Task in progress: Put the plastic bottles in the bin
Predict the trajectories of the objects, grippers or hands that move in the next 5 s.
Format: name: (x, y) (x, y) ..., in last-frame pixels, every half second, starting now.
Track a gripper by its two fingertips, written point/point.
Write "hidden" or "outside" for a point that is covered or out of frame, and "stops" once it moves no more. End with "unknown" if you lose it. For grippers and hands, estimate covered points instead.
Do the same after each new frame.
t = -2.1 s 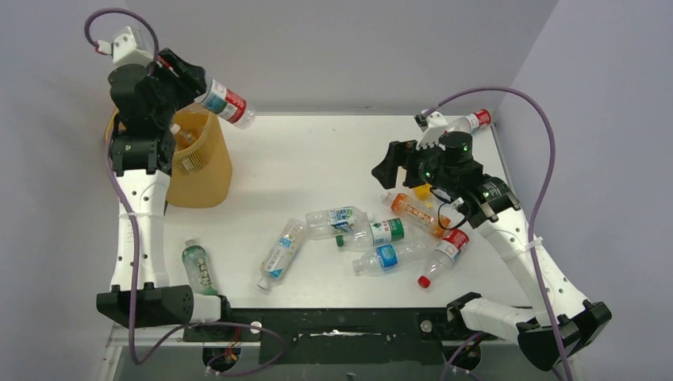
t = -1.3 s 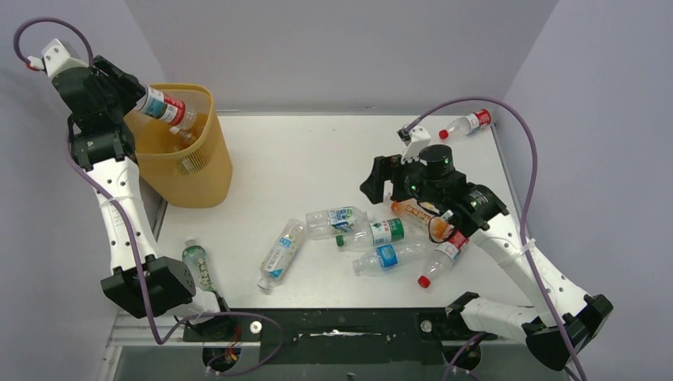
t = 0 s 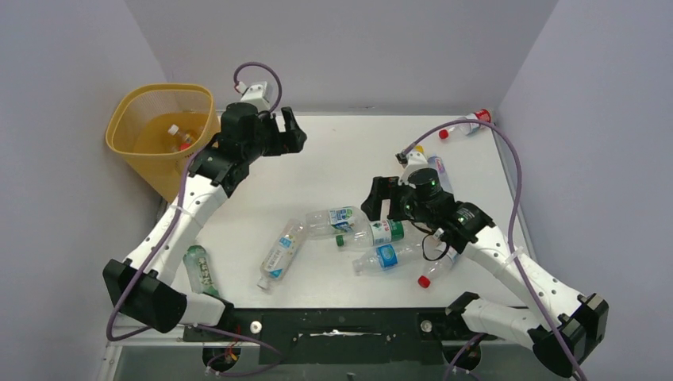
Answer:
wide clear bottle with blue-green label: (338, 221) (338, 221) (338, 221) (338, 221) (339, 219) (345, 206) (351, 200) (351, 198) (358, 193) stops
left gripper: (287, 107)/(305, 139) (266, 136)/(286, 167) (267, 149)/(289, 182) (263, 151)/(286, 184) (257, 152)/(281, 183) (252, 152)/(279, 181) (252, 152)/(280, 181) (253, 151)/(280, 181) (254, 151)/(281, 181) (257, 151)/(284, 181) (262, 152)/(288, 182)
right gripper: (362, 207)/(374, 220) (344, 214)/(353, 225) (319, 205)/(336, 231) (312, 216)/(339, 241) (311, 214)/(340, 237) (318, 196)/(341, 220) (326, 184)/(347, 209) (324, 176)/(345, 202) (325, 168)/(345, 193) (329, 168)/(346, 196) (332, 177)/(346, 205)

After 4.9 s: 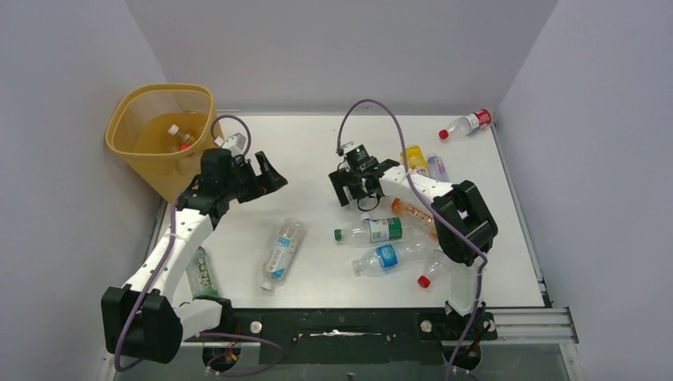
wide clear bottle with blue-green label: (360, 190) (360, 188) (346, 167) (331, 169) (317, 173) (308, 165) (298, 157) (267, 142) (220, 122) (172, 102) hidden
left gripper: (261, 152)/(287, 182) (269, 154)/(294, 184) (268, 135)/(307, 161) (273, 134)/(309, 161) (278, 134)/(311, 160) (274, 126)/(303, 148) (271, 117)/(294, 136) (244, 104)/(261, 122) (199, 88)/(210, 108) (154, 71)/(158, 94) (161, 60)/(177, 86)
right gripper: (331, 177)/(345, 205) (340, 177)/(350, 205) (335, 159)/(344, 193) (323, 165)/(332, 197) (310, 171)/(321, 201) (311, 180)/(324, 203) (312, 188)/(328, 205) (314, 194)/(331, 209) (318, 199)/(334, 213) (321, 203)/(337, 217) (317, 207)/(332, 220)

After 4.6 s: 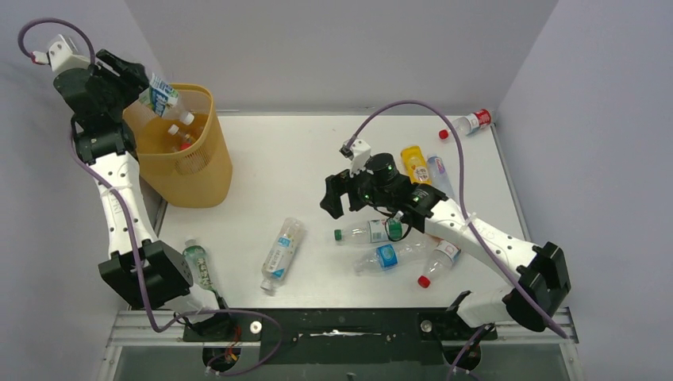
slim clear bottle with light blue label: (282, 254) (282, 254) (282, 254) (282, 254) (282, 254) (282, 254) (282, 255) (283, 261) (290, 252) (292, 217) (274, 157)
left gripper: (143, 67)/(145, 91) (167, 57)/(188, 84) (199, 59)/(232, 89) (261, 110)/(280, 144) (285, 167)/(302, 190) (281, 221)/(305, 224) (279, 235)/(306, 238) (274, 245)/(306, 247) (277, 241)/(305, 243) (277, 206)/(306, 207) (258, 146)/(287, 143)
right gripper: (322, 204)/(338, 218) (315, 208)/(331, 221) (310, 212)/(326, 224) (315, 214)/(331, 227) (325, 213)/(342, 228) (339, 212)/(357, 228) (344, 214)/(363, 231) (344, 218)/(363, 235) stops

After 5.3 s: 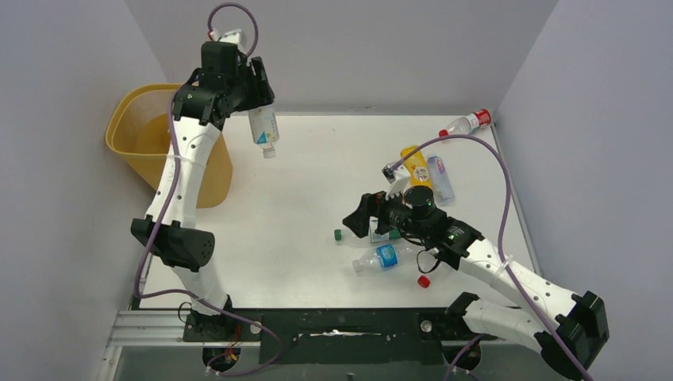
clear bottle with red and blue label: hidden (188, 160) (188, 160) (188, 160) (187, 160) (185, 160) hidden (175, 156) hidden hidden hidden
slim clear bottle with light blue label: (262, 118) (225, 85) (163, 66) (177, 107) (186, 120) (194, 131) (196, 138) hidden (198, 155) (198, 147) (196, 143)
yellow bin: (172, 144) (172, 144) (172, 144) (172, 144) (172, 144) (172, 144) (168, 151) (152, 173) (176, 154) stops
left gripper: (245, 107)/(273, 101) (207, 81)/(233, 66) (145, 64)/(166, 48) (157, 100)/(181, 84) (156, 88)/(186, 97) (155, 71)/(190, 108) (197, 111)/(223, 146) (221, 144)/(237, 174) (215, 98)/(236, 138) (211, 74)/(236, 119) (194, 66)/(234, 101)
right gripper: (343, 221)/(363, 238) (340, 223)/(358, 238) (331, 228)/(349, 241) (328, 231)/(346, 243) (309, 233)/(327, 243) (289, 235)/(307, 242) (279, 251)/(297, 257) (277, 253)/(297, 256) (279, 252)/(299, 253) (275, 247)/(295, 248) (227, 240)/(249, 240)

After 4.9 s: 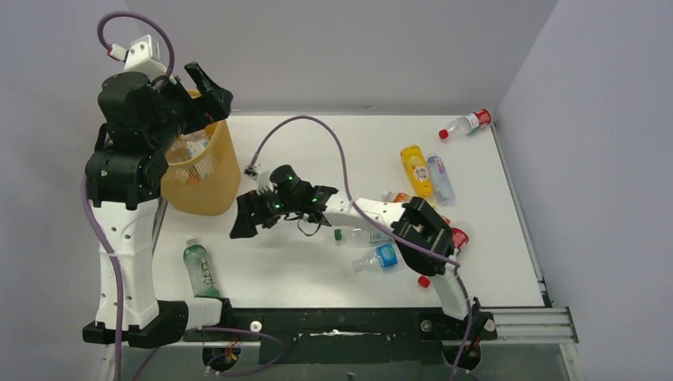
green bottle with white cap: (200, 270) (200, 270) (200, 270) (200, 270) (200, 270) (200, 270) (200, 270) (188, 268) (172, 265) (160, 259) (166, 250)
left gripper: (191, 63)/(231, 99) (206, 80)/(248, 111) (204, 105)/(247, 135) (203, 149)/(242, 180) (207, 239)/(242, 213) (191, 265)/(224, 223) (184, 280)/(213, 240) (196, 281)/(223, 243) (213, 276)/(239, 242) (231, 268)/(256, 237) (225, 250)/(252, 214)
right gripper: (230, 236)/(252, 237) (208, 266)/(228, 261) (230, 271)/(251, 267) (283, 238)/(305, 240) (308, 231)/(330, 235) (317, 230)/(340, 235) (319, 231)/(343, 237) (320, 232)/(344, 237) (321, 232)/(345, 238) (321, 232)/(344, 238) (308, 237)/(331, 240)

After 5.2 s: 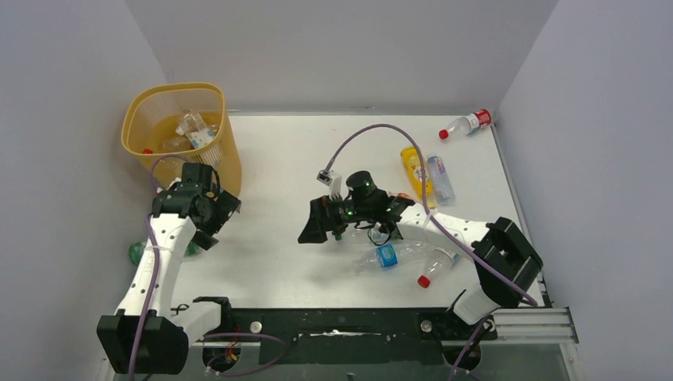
green bottle with white cap: (167, 249) (169, 248) (169, 248) (169, 248) (169, 248) (174, 247) (181, 230) (174, 185) (169, 140) (166, 99) (151, 72)
left gripper: (211, 247)/(240, 205) (186, 268)/(201, 217) (185, 266)/(196, 217) (184, 264)/(191, 217) (184, 262)/(190, 217) (188, 260)/(195, 222) (194, 251)/(206, 212) (186, 219)/(200, 174) (178, 183)/(194, 133) (174, 145)/(196, 98) (166, 108)/(188, 81)
right gripper: (299, 241)/(321, 243) (296, 248)/(319, 248) (295, 249)/(318, 249) (295, 250)/(318, 250) (296, 253)/(320, 253) (294, 255)/(317, 255) (295, 258)/(317, 258) stops

